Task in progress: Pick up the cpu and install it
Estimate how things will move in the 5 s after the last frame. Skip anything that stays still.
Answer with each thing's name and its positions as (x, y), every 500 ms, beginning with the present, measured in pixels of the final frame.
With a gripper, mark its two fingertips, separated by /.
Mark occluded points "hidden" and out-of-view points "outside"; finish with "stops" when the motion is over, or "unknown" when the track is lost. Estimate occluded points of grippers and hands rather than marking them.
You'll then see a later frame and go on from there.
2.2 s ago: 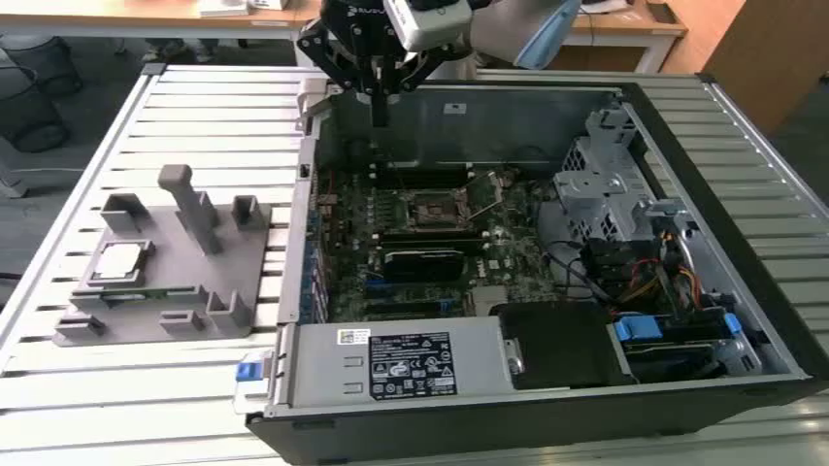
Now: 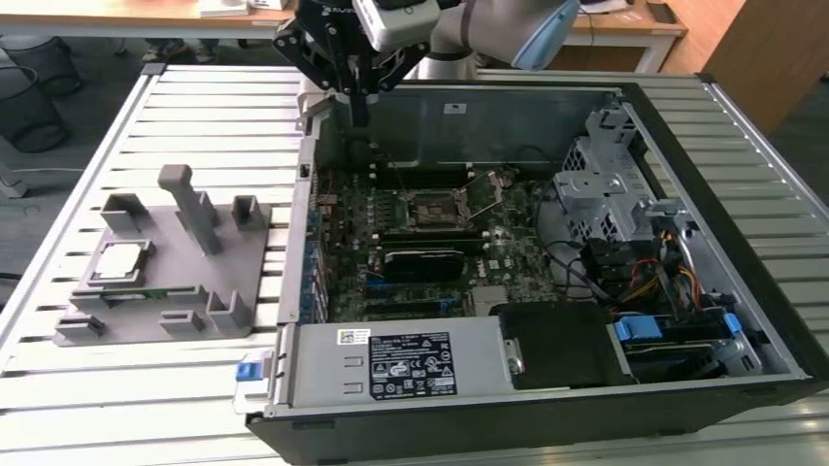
gripper: (363, 131)/(362, 131) (358, 131)/(358, 131) (355, 131)/(355, 131) (352, 131)/(351, 131) (347, 132)/(347, 132) (342, 132)/(341, 132) (338, 132)/(337, 132) (333, 132)/(332, 132) (324, 133)/(324, 133) (316, 134)/(316, 134) (308, 135)/(307, 135)

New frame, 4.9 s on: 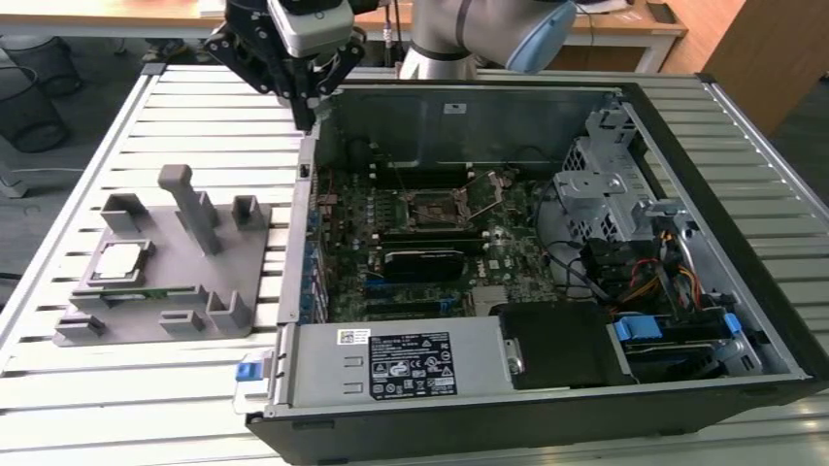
gripper: (309, 135)/(309, 135) (302, 136)/(302, 136) (293, 136)/(293, 136) (286, 137)/(286, 137) (279, 137)/(279, 137) (273, 138)/(272, 138) (267, 138)/(266, 138) (262, 139)/(261, 139) (257, 140)/(256, 140) (252, 141)/(251, 141) (246, 142)/(246, 142)

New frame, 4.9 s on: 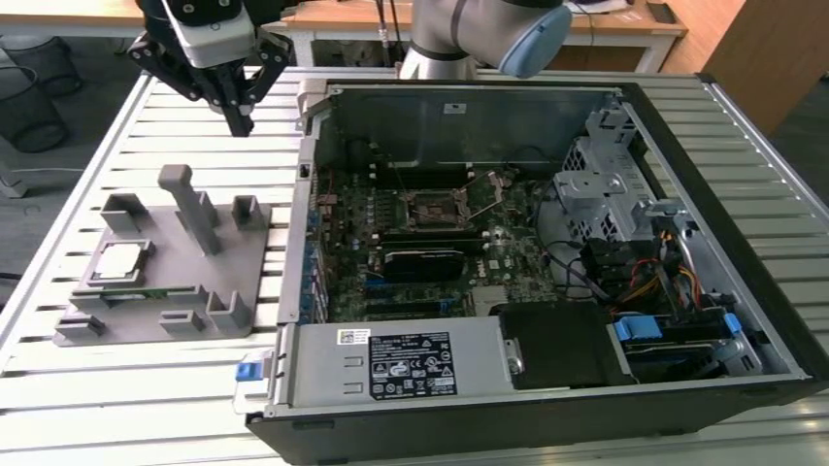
gripper: (247, 142)/(247, 142) (241, 143)/(241, 143) (235, 144)/(235, 144) (229, 145)/(229, 145) (223, 146)/(222, 146) (217, 147)/(216, 147) (210, 148)/(210, 147) (204, 148)/(203, 148) (196, 149)/(196, 149) (189, 150)/(188, 150) (179, 151)/(179, 151)

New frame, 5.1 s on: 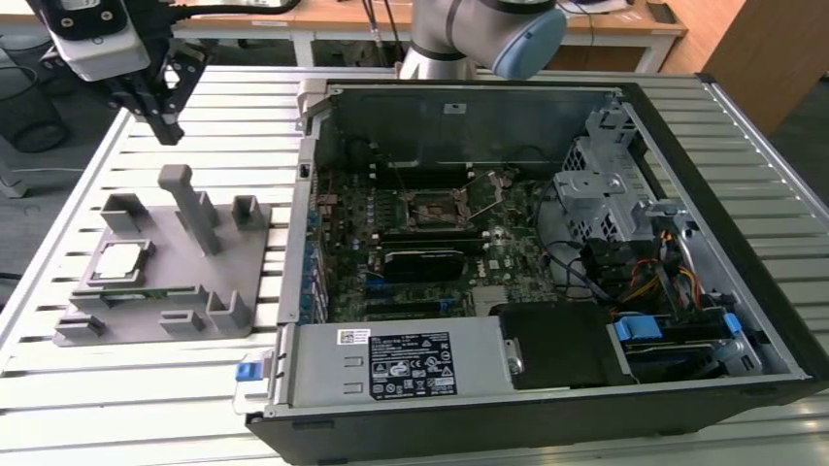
gripper: (178, 151)/(177, 151) (170, 151)/(169, 151) (162, 152)/(161, 152) (154, 152)/(153, 152) (146, 153)/(145, 153) (138, 153)/(138, 153) (131, 154)/(130, 154) (123, 155)/(122, 155) (115, 155)/(114, 155) (107, 156)/(107, 156) (100, 156)/(99, 156)

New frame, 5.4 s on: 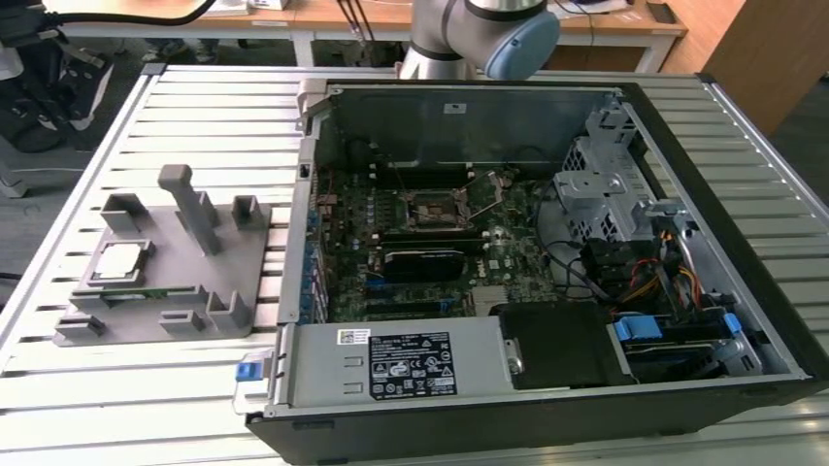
gripper: (94, 157)/(94, 157) (87, 158)/(86, 158) (78, 158)/(77, 158) (71, 159)/(70, 159) (62, 160)/(62, 160) (55, 161)/(55, 161) (50, 162)/(50, 162) (48, 164)/(47, 164) (48, 165)/(47, 165) (49, 169)/(48, 169) (52, 175)/(51, 175)

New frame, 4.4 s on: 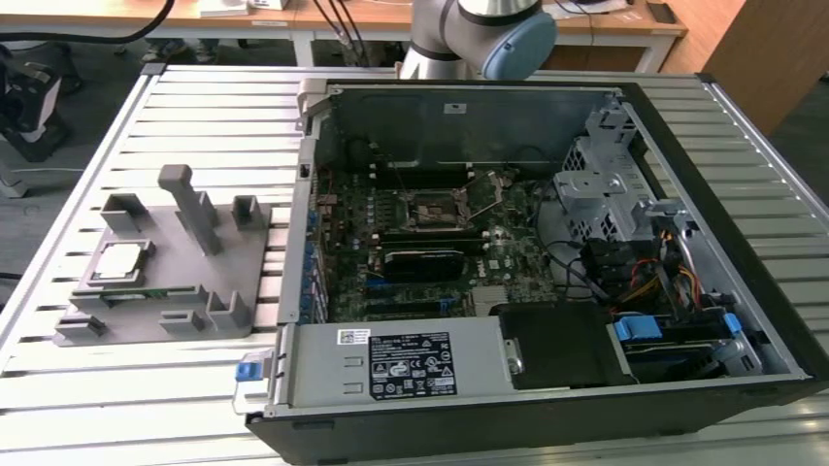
gripper: (48, 168)/(48, 168) (51, 174)/(51, 174) (54, 179)/(53, 179) (61, 187)/(54, 187) (74, 194)/(48, 193) (85, 199)/(40, 199) (95, 203)/(34, 204) (101, 208)/(35, 210) (105, 213)/(40, 216) (108, 218)/(45, 220) (111, 222)/(48, 223)

